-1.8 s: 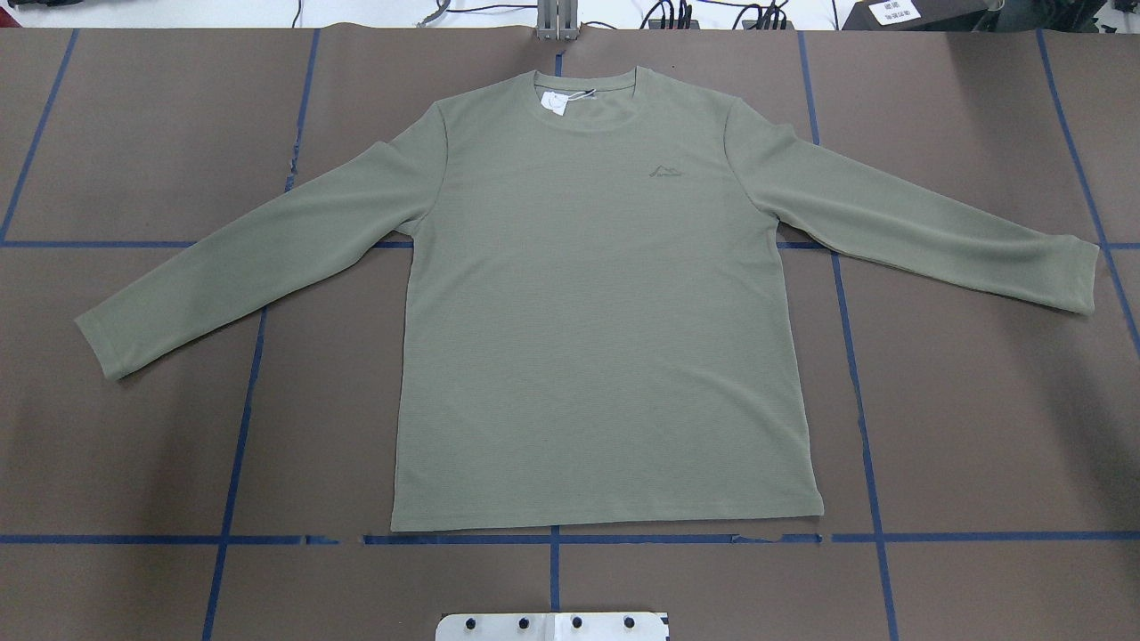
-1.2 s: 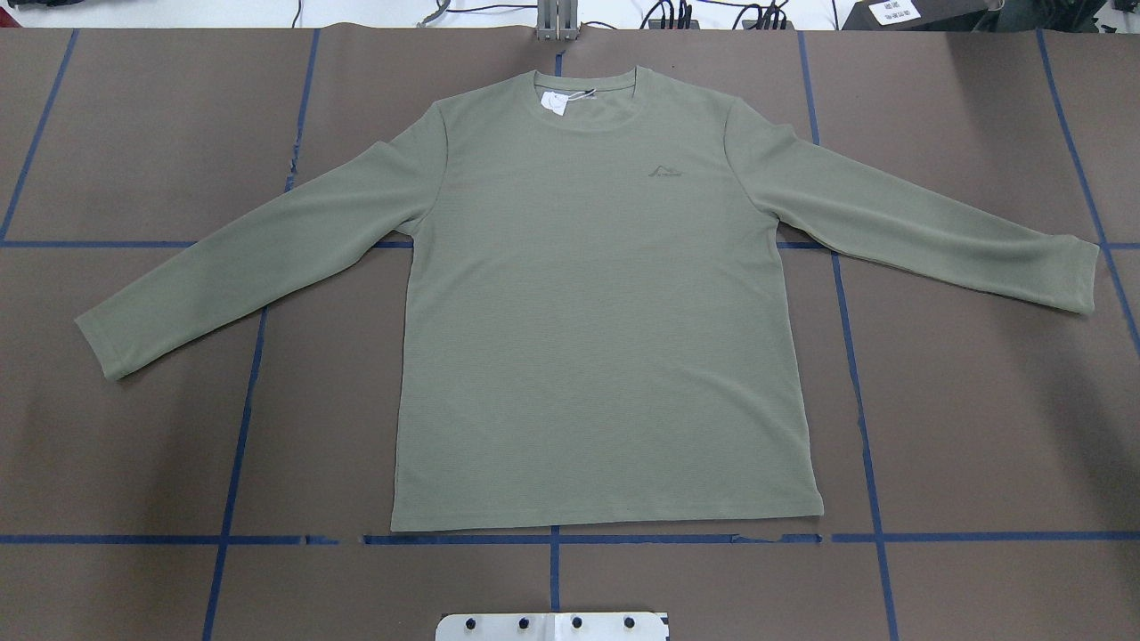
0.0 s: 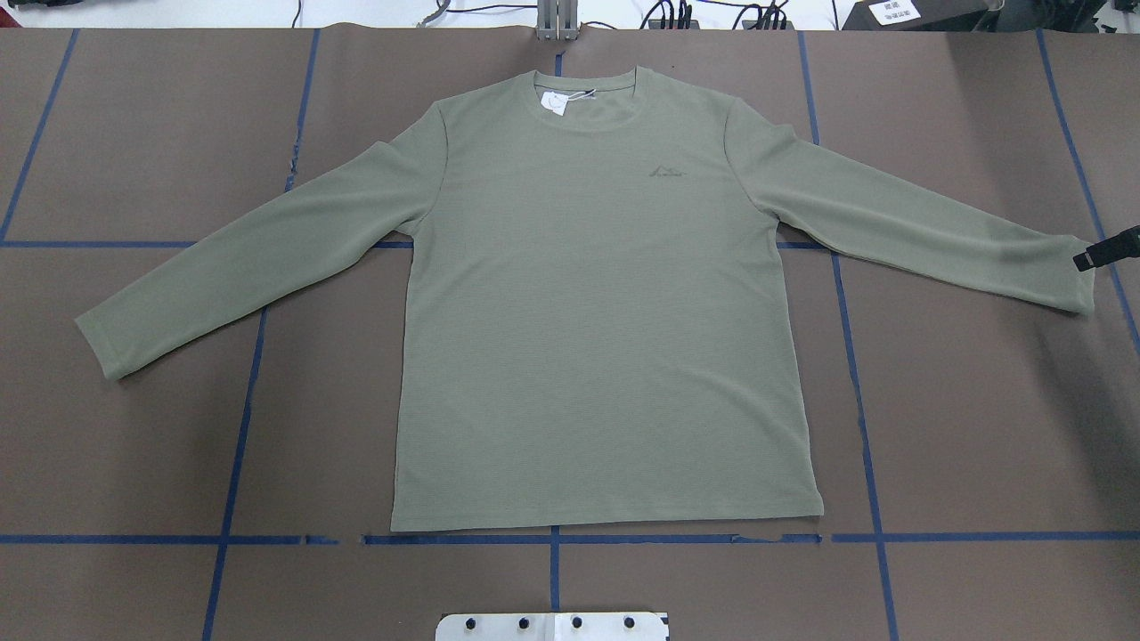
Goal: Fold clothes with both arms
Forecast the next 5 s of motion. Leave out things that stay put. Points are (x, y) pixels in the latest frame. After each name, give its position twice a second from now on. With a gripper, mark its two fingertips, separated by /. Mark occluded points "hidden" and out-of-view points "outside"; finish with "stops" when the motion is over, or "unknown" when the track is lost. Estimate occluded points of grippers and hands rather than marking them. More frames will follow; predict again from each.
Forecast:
olive green long-sleeve shirt: (595, 296) (595, 296) (595, 296) (595, 296) (595, 296) (595, 296) (594, 296) (590, 295) (571, 294) (555, 298) (545, 301)
robot's right gripper: (1080, 264)/(1134, 246) (1082, 264)/(1137, 248) (1083, 271)/(1137, 256) (1076, 278)/(1130, 265) (1067, 285)/(1119, 271) (1075, 283)/(1094, 278) (1072, 269)/(1074, 268) (995, 193)/(996, 193) (817, 117)/(819, 117) (589, 103)/(591, 103) (454, 199)/(456, 199)

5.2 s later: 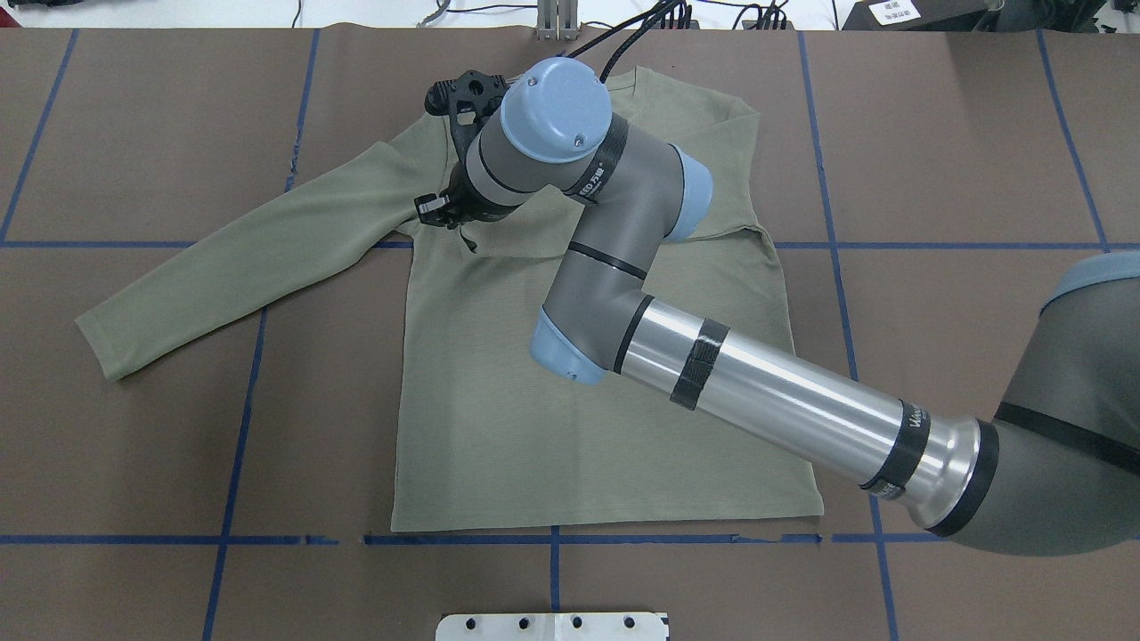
robot's left gripper: outside outside outside outside/(0, 206) (16, 278)/(81, 266) (54, 343)/(119, 325) (55, 353)/(121, 336) (61, 353)/(126, 336) (67, 353)/(127, 338) (93, 347)/(113, 342) (105, 343)/(108, 342)
robot's right gripper: (451, 220)/(453, 219) (393, 224)/(412, 220) (343, 231)/(414, 221) (426, 209)/(501, 208) (614, 201)/(689, 204) (741, 219)/(819, 211) (769, 233)/(847, 222) stops

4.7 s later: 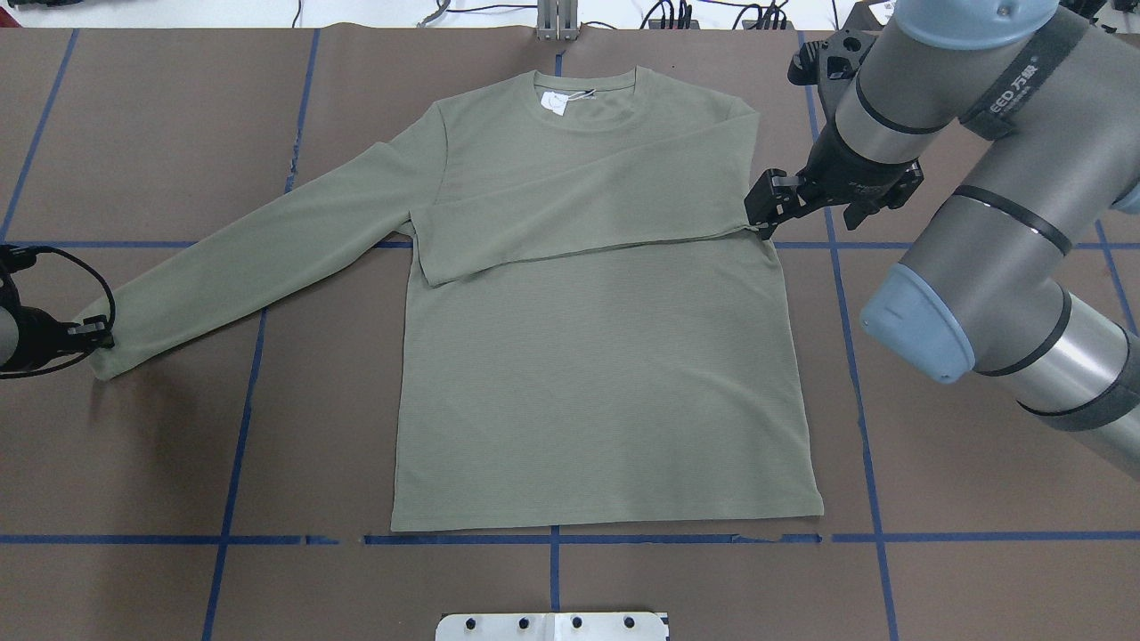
olive green long-sleeve shirt: (545, 301) (549, 301) (554, 301) (577, 303) (596, 308) stops
robot's left gripper: (94, 347)/(112, 342) (112, 339)/(114, 338) (208, 267)/(210, 267) (322, 158)/(324, 157) (499, 69)/(502, 68) (662, 150)/(665, 148) (701, 189)/(704, 187) (750, 227)/(754, 224) (727, 257)/(791, 225) (646, 235)/(715, 210) (470, 264)/(542, 255)
robot's right gripper: (765, 233)/(843, 223) (768, 232)/(846, 223) (815, 253)/(896, 245) (899, 282)/(983, 278) (937, 280)/(1022, 280) (953, 269)/(1039, 271) (954, 269)/(1040, 271) (953, 267)/(1038, 269) (948, 263)/(1033, 265) (927, 259)/(1009, 260) (815, 324)/(891, 329)

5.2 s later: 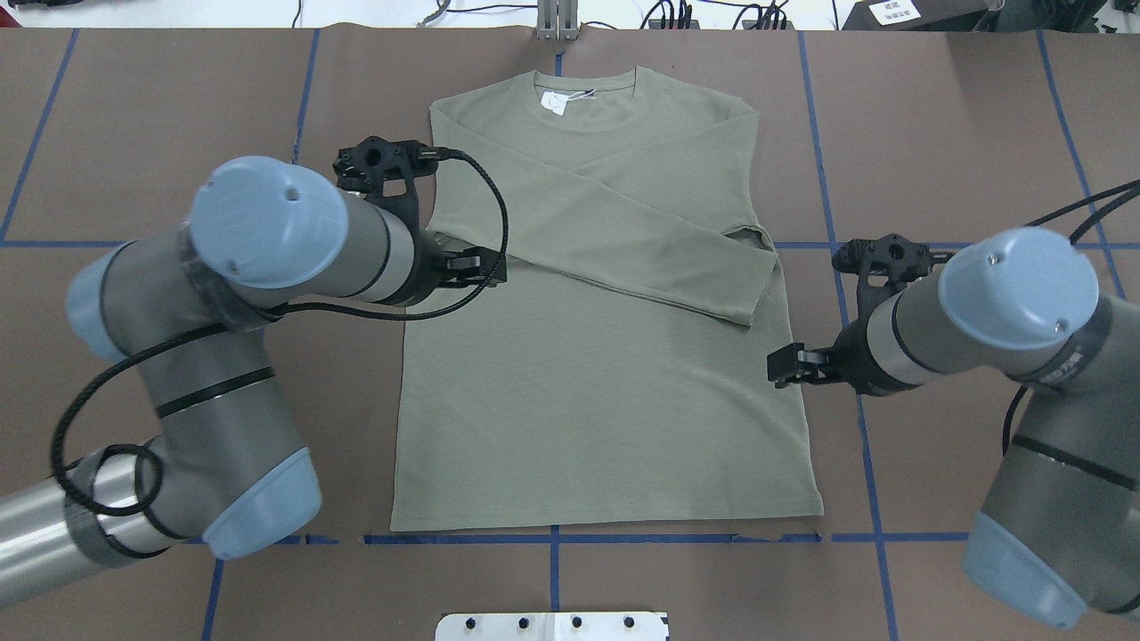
robot's left gripper: (419, 282)/(493, 276) (360, 305)/(436, 300) (358, 306)/(434, 301) (356, 306)/(433, 301) (356, 306)/(432, 301) (356, 306)/(431, 301) (341, 350)/(417, 341) (374, 494)/(448, 479) (371, 517)/(441, 503) (369, 519)/(432, 507) (375, 522)/(431, 511)
robot's right gripper: (784, 377)/(858, 381) (801, 457)/(870, 458) (787, 486)/(855, 486) (776, 496)/(844, 495) (781, 498)/(843, 497) (805, 498)/(810, 498) (801, 495)/(803, 495) (805, 495)/(807, 495) stops

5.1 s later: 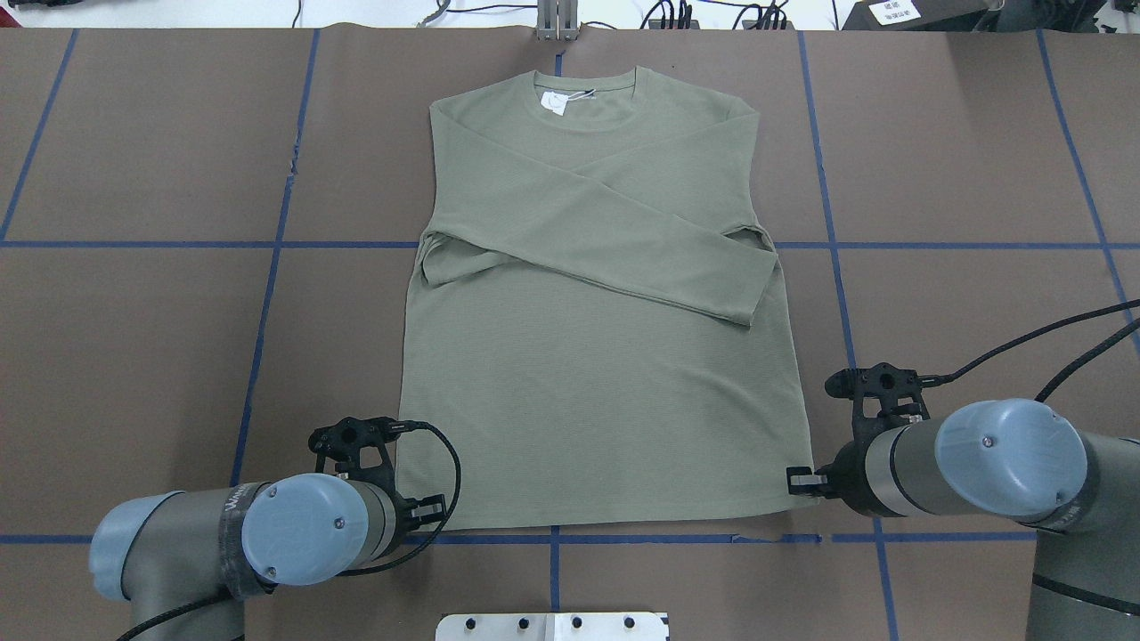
olive green long-sleeve shirt: (600, 310) (600, 310) (600, 310) (601, 312) (602, 330) (604, 399) (599, 405) (594, 312) (589, 288) (586, 279) (584, 272)
robot's left gripper: (376, 523)/(430, 512) (386, 525)/(428, 517) (412, 521)/(416, 520) (412, 516)/(414, 516) (405, 562)/(408, 561) outside (395, 555)/(398, 554) (368, 397)/(372, 397) (373, 302)/(376, 302) (374, 232)/(376, 232) (382, 207)/(384, 206)
robot's right gripper: (807, 486)/(810, 486) (809, 483)/(811, 483) (811, 481)/(813, 481) (816, 480)/(818, 480) (841, 517)/(844, 517) (859, 571)/(861, 571) (844, 482)/(846, 483) (820, 337)/(822, 338) (789, 211)/(791, 212) (769, 159)/(771, 160) (757, 147)/(759, 147)

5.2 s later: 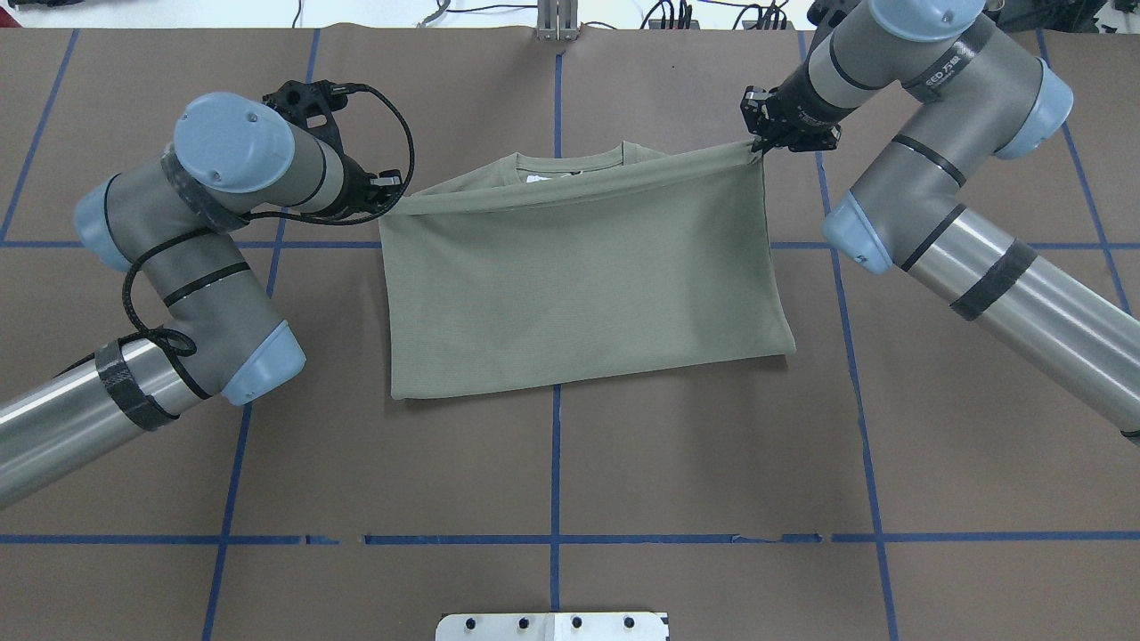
robot's left gripper: (379, 206)/(381, 206) (390, 193)/(393, 193) (398, 176)/(400, 176) (396, 173)/(398, 173) (397, 173)/(399, 172) (392, 172)/(409, 167) (366, 167)/(427, 151) (370, 160)/(432, 143) (369, 162)/(431, 145) stops
robot's right gripper: (757, 148)/(759, 149) (748, 142)/(750, 142) (747, 137)/(749, 138) (756, 132)/(757, 133) (751, 129)/(753, 130) (741, 127)/(754, 133) (731, 140)/(782, 156) (740, 246)/(799, 259) (748, 315)/(808, 323) (747, 325)/(800, 332) (773, 334)/(776, 334)

